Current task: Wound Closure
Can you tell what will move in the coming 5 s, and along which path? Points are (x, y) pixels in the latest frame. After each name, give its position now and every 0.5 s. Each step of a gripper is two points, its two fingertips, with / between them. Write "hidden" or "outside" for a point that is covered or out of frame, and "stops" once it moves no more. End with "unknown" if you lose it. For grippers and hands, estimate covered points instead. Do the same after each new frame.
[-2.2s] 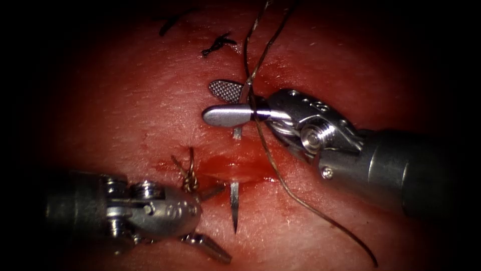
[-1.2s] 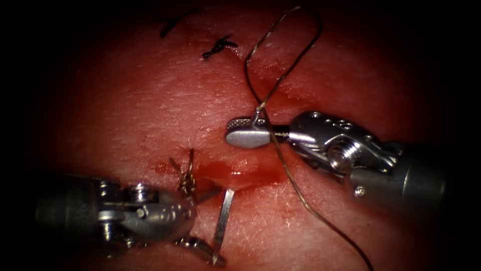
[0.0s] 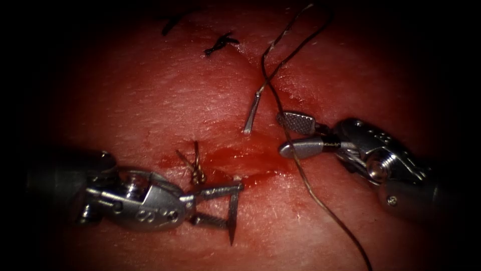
curved suture needle: (242, 166) (239, 207) (232, 245) (241, 211) (247, 173) (246, 178) (244, 180) (244, 180) (244, 180) (253, 172) (273, 154)
brown suture thread: (283, 116) (281, 125) (273, 136) (279, 119) (277, 107) (271, 109) (271, 109) (271, 109) (273, 109) (272, 111) (267, 111)
left gripper: (243, 187)/(234, 225) (249, 231)/(245, 250) outside (277, 244)/(273, 263) (272, 230)/(267, 246) (268, 234)/(262, 250) (267, 237)/(262, 254) (266, 237)/(262, 255) (265, 239)/(261, 257) (253, 237)/(249, 262) (232, 220)/(230, 258)
right gripper: (277, 117)/(279, 150) (293, 138)/(295, 166) (317, 143)/(319, 183) (339, 151)/(344, 207) (314, 156)/(321, 196) (251, 143)/(248, 164) (236, 142)/(229, 159) (228, 144)/(223, 163) (219, 148)/(216, 165) (225, 137)/(225, 147) (253, 102)/(254, 116)

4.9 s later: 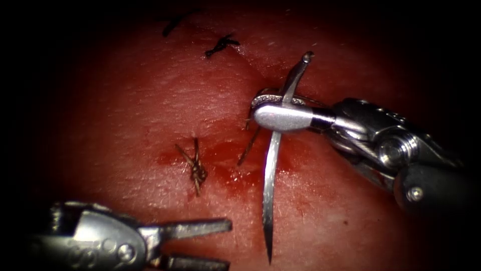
curved suture needle: (274, 153) (270, 156) (265, 160) (259, 153) (253, 145) (248, 139) (247, 139) (247, 143) (247, 147) (244, 143) (247, 137)
brown suture thread: (268, 114) (264, 102) (260, 90) (245, 85) (227, 82) (220, 92) (219, 95) (221, 91) (224, 87) (224, 80) (231, 77)
left gripper: (231, 224)/(228, 266) (238, 202)/(235, 226) (245, 179)/(242, 187) (243, 172)/(240, 177) (239, 169)/(237, 174) (232, 173)/(228, 185) (234, 188)/(226, 208) (243, 211)/(229, 236) (251, 234)/(232, 265) (247, 234)/(228, 270) (249, 236)/(229, 270)
right gripper: (253, 102)/(254, 115) (253, 101)/(253, 118) (253, 100)/(252, 120) (248, 92)/(246, 114) (242, 82)/(239, 105) (238, 80)/(234, 103) (236, 83)/(232, 106) (236, 90)/(232, 113) (235, 97)/(232, 119) (228, 91)/(225, 111) (230, 87)/(228, 104)

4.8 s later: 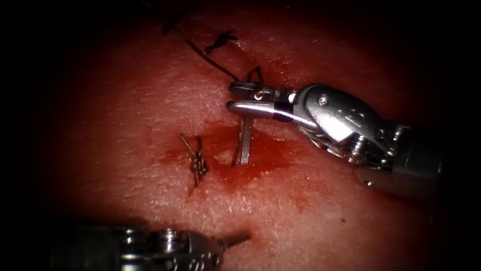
curved suture needle: (247, 140) (248, 132) (248, 127) (247, 124) (245, 131) (242, 146) (232, 163) (234, 184) (236, 195) (237, 187) (237, 180)
brown suture thread: (230, 77) (233, 78) (229, 82) (220, 87) (214, 103) (199, 121) (192, 144) (197, 142) (199, 153) (199, 154) (200, 150)
left gripper: (250, 236)/(228, 270) (249, 236)/(231, 270) (249, 234)/(234, 270) (249, 231)/(236, 270) (247, 232)/(235, 270) (246, 239)/(234, 270) (235, 251)/(222, 270) (231, 247)/(220, 270) (213, 226)/(205, 266) (203, 211)/(198, 260) (205, 209)/(200, 259)
right gripper: (229, 87)/(227, 107) (232, 86)/(230, 100) (231, 81)/(230, 93) (229, 76)/(227, 88) (227, 87)/(225, 98) (221, 105)/(220, 115) (208, 123)/(207, 132) (210, 151)/(211, 159) (230, 146)/(233, 164) (238, 131)/(240, 157) (239, 117)/(233, 142)

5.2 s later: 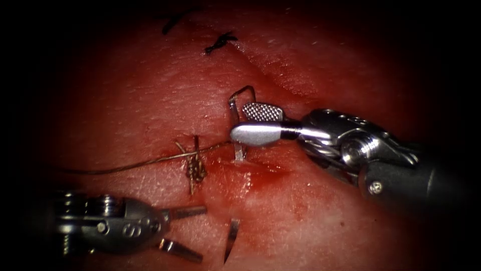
curved suture needle: (238, 180) (238, 178) (238, 209) (239, 196) (241, 194) (229, 229) (162, 264) (153, 233) (144, 201) (135, 170) (99, 120)
brown suture thread: (200, 150) (199, 148) (221, 153) (227, 144) (229, 145) (219, 159) (182, 189) (194, 182) (206, 174) (219, 167) (218, 118)
left gripper: (206, 209)/(201, 259) (206, 210)/(201, 259) (207, 212)/(203, 260) (218, 211)/(205, 258) (257, 222)/(255, 243) (247, 229)/(248, 252) outside outside outside (102, 185)/(103, 214) (65, 140)/(65, 163)
right gripper: (243, 110)/(231, 134) (228, 110)/(224, 121) (243, 149)/(239, 159) (302, 103)/(298, 135) (289, 126)/(285, 158) (296, 139)/(293, 163) (292, 148)/(289, 166) (265, 185)/(262, 200) (237, 222)/(235, 234) (209, 259)/(207, 267) (216, 228)/(221, 270)

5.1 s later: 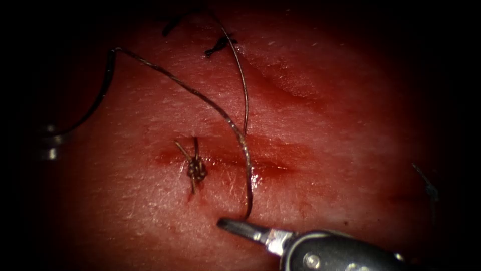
curved suture needle: (92, 110) (70, 87) (73, 86) (73, 87) (76, 92) (78, 95) (79, 98) (82, 101) (67, 127) (47, 159) hidden
brown suture thread: (218, 108) (219, 108) (210, 110) (207, 136) (197, 170) (184, 184) (180, 189) (175, 192) (181, 193) (189, 194) (185, 197)
left gripper: (58, 131)/(58, 153) (29, 114)/(27, 129) outside outside (36, 113)/(35, 131) (35, 118)/(34, 135) (35, 121)/(33, 138) (36, 126)/(34, 143) (51, 119)/(50, 164) (69, 111)/(68, 188) outside
right gripper: (218, 222)/(224, 270) (251, 193)/(241, 251) (250, 193)/(238, 249) (222, 223)/(215, 254) (216, 257)/(213, 267) outside outside outside outside (329, 215)/(322, 270) (320, 216)/(313, 270)

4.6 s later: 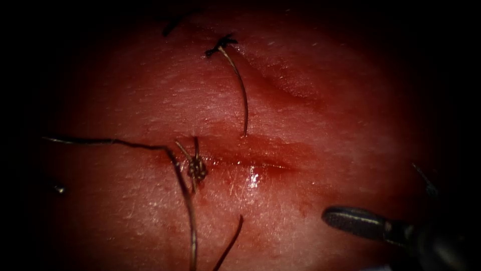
curved suture needle: (44, 160) hidden hidden hidden hidden hidden hidden hidden (91, 165) (76, 161) (110, 104)
brown suture thread: (189, 194) (184, 198) (183, 198) (185, 198) (186, 199) (190, 196) (225, 180) (251, 172) (263, 177) (262, 181) (253, 183)
left gripper: (64, 112)/(64, 190) outside outside outside (112, 142)/(122, 200) (111, 162)/(113, 173) (139, 138)/(141, 151) (163, 139)/(166, 152) (176, 172)/(179, 185) (166, 167)/(169, 183) (201, 132)/(201, 148)
right gripper: (322, 214)/(316, 270) (319, 217)/(313, 270) (310, 221)/(305, 270) (305, 222)/(301, 270) (301, 223)/(296, 270) (286, 220)/(282, 263) (221, 200)/(217, 224) (179, 176)/(175, 188) (181, 140)/(171, 163) (206, 118)/(178, 173) (202, 141)/(178, 204)

